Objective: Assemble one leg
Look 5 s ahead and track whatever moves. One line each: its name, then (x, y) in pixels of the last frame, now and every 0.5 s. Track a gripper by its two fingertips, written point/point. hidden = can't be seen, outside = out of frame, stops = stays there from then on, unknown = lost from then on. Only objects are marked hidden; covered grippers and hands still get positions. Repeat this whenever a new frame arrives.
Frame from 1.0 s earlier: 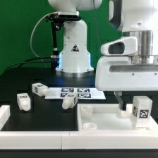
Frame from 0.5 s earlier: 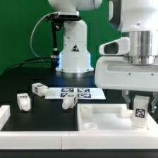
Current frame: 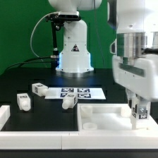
gripper: (134, 109)/(141, 112) (133, 107)/(141, 114) (135, 108)/outside (132, 110)/outside (138, 110)/(157, 110) (135, 109)/(148, 112) (136, 109)/(142, 113) (132, 108)/(155, 114) (128, 109)/outside (129, 112)/outside (137, 111)/(150, 112)

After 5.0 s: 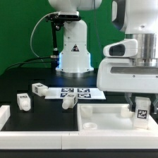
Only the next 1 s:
gripper: (137, 111)/(150, 112) (135, 110)/(145, 114) (134, 110)/(140, 114)

